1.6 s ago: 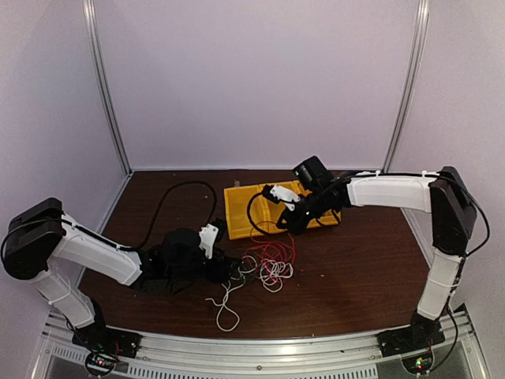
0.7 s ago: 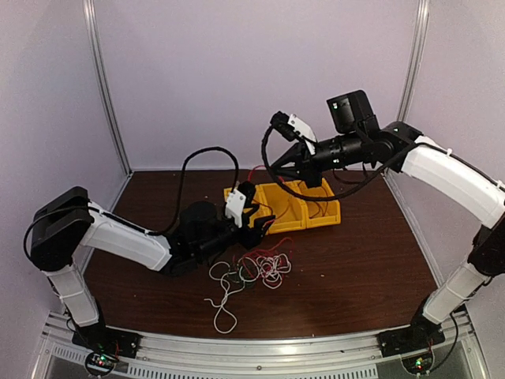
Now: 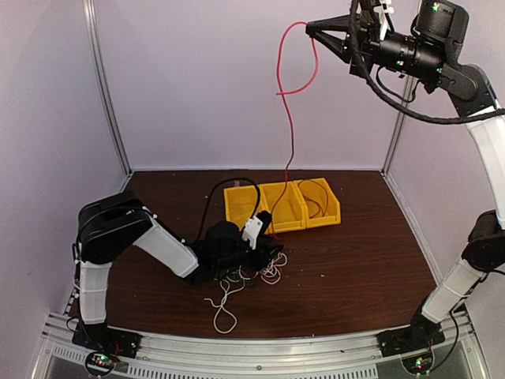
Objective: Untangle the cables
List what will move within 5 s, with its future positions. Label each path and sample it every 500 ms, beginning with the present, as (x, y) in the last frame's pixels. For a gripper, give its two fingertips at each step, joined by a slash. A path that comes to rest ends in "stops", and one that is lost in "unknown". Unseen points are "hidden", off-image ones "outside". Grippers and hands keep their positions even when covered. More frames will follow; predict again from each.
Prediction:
red cable: (292, 118) (310, 111) (329, 104) (343, 99) (338, 101) (333, 103) (331, 106) (320, 148) (310, 185) (309, 196) (315, 200)
thin red cable: (260, 267) (254, 271) (248, 274) (243, 277) stops
coiled white cable: (267, 268) (259, 269) (252, 270) (246, 271) stops
looped white cable: (225, 299) (216, 302) (208, 304) (200, 306) stops
dark green cable: (239, 277) (232, 281) (225, 284) (219, 287) stops
robot's left gripper: (273, 239)/(282, 247) (262, 251)/(273, 259) (245, 254)/(259, 263) (239, 244)/(256, 255) (233, 242)/(252, 254) (230, 243)/(249, 255) (230, 243)/(249, 255) (227, 248)/(245, 259) (226, 248)/(244, 259) stops
robot's right gripper: (307, 28)/(308, 28) outside outside (368, 19)/(368, 19) (358, 35)/(358, 34) (364, 17)/(364, 17) (357, 30)/(357, 30) (336, 95)/(336, 94) (323, 156)/(323, 156) (316, 182)/(316, 182) (312, 195)/(312, 195)

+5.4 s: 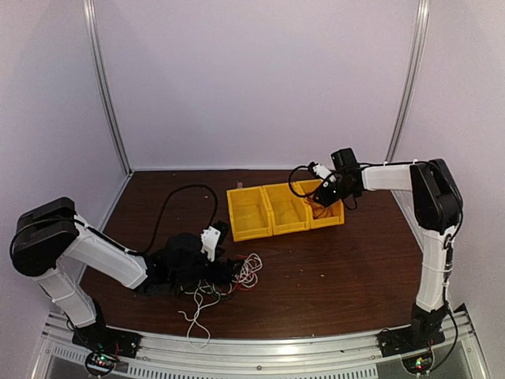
red cable: (320, 203) (318, 200) (319, 201) (320, 201) (320, 193) (326, 175) (336, 159) (343, 142) (332, 146) (326, 174) (324, 187)
robot's right gripper: (314, 199)/(318, 197) (310, 183)/(318, 178) (300, 188)/(309, 182) (305, 190)/(313, 186) (311, 184)/(312, 184) (330, 131)/(331, 131) (345, 129)/(345, 128) (363, 74)/(363, 74) (360, 78)/(360, 78) (343, 126)/(344, 126) (328, 168)/(329, 168)

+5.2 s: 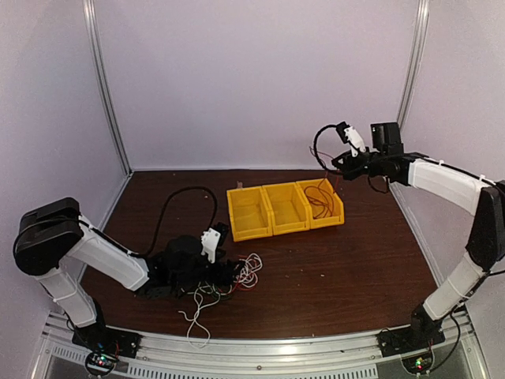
red cable: (324, 187) (324, 189) (317, 192) (316, 191) (312, 191) (311, 193) (312, 198) (314, 198) (318, 197) stops
robot's left gripper: (226, 253)/(244, 263) (226, 255)/(245, 265) (226, 253)/(244, 264) (226, 256)/(244, 266) (226, 255)/(244, 265) (227, 243)/(246, 253) (227, 242)/(246, 252) (226, 242)/(245, 252) (228, 247)/(247, 257) stops
robot's right gripper: (333, 163)/(333, 162) (339, 178)/(339, 177) (325, 191)/(325, 191) (321, 176)/(321, 176) (324, 200)/(324, 200) (320, 194)/(327, 188) (283, 191)/(289, 186) (287, 194)/(287, 194) (318, 182)/(319, 182) (318, 199)/(318, 199) (314, 206)/(314, 206)

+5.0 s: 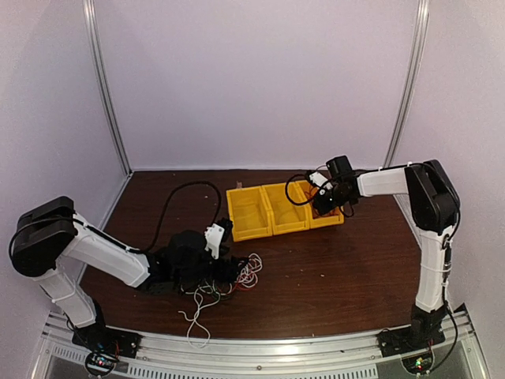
robot's right gripper: (314, 206)/(314, 206) (318, 200)/(324, 196) (333, 163)/(341, 159) (325, 171)/(330, 168) (327, 185)/(327, 185) (325, 174)/(331, 171) (319, 176)/(325, 173) (322, 183)/(322, 183) (316, 198)/(316, 197) (315, 197)/(320, 195) (318, 181)/(324, 177)

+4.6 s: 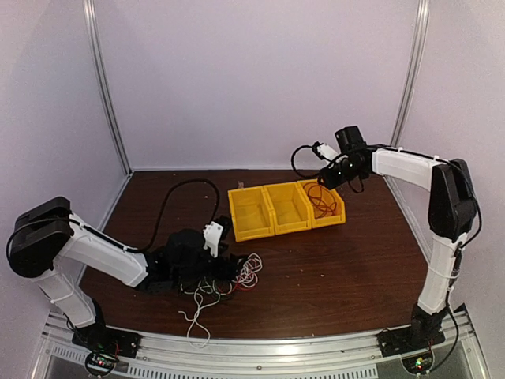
thin red cable: (243, 277) (243, 277) (242, 277) (241, 276) (241, 274) (241, 268) (259, 203) (289, 166) (307, 156) (318, 156) (312, 194)
coiled white cable: (247, 272) (247, 272) (246, 272) (245, 272) (246, 273) (249, 273) (266, 275) stops
robot's left gripper: (228, 247)/(247, 257) (220, 249)/(240, 258) (210, 255)/(229, 261) (203, 254)/(222, 259) (208, 252)/(227, 259) (248, 231)/(261, 244) (253, 247)/(261, 255) (246, 256)/(255, 263) (236, 258)/(250, 267) (224, 259)/(240, 270) (220, 248)/(230, 255)
robot's right gripper: (319, 183)/(325, 180) (303, 200)/(308, 195) (261, 254)/(262, 244) (247, 260)/(248, 254) (244, 241)/(244, 241) (234, 199)/(234, 199) (273, 57)/(273, 57) (342, 4)/(342, 4) outside outside (389, 100)/(389, 100)

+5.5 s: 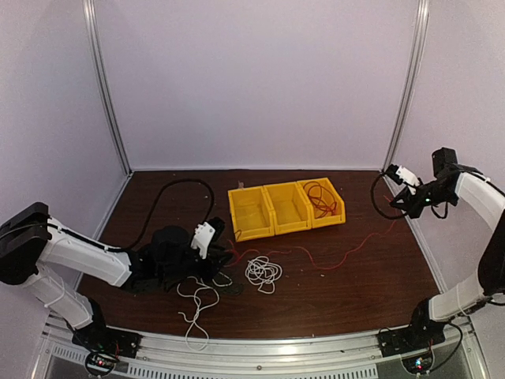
thin red cable: (308, 253) (286, 260) (276, 265) (278, 268) (277, 260) (274, 224) (331, 143) (347, 122) (334, 142) (325, 153) (323, 151)
coiled white cable: (263, 274) (263, 274) (263, 274) (263, 274) (263, 274) (266, 273) (282, 275) (289, 276) stops
robot's left gripper: (225, 250)/(231, 255) (244, 230)/(250, 236) (223, 244)/(232, 250) (215, 247)/(225, 253) (215, 248)/(227, 255) (239, 255)/(251, 263) (239, 262)/(248, 268) (231, 257)/(244, 266) (222, 247)/(236, 255) stops
robot's right gripper: (390, 204)/(390, 204) (326, 219)/(326, 219) (291, 241)/(291, 239) (288, 266)/(285, 255) (282, 258)/(282, 258) (294, 163)/(294, 163) (358, 47)/(358, 47) (347, 64)/(347, 64) (340, 94)/(340, 94) (337, 108)/(337, 108) (341, 106)/(341, 106)

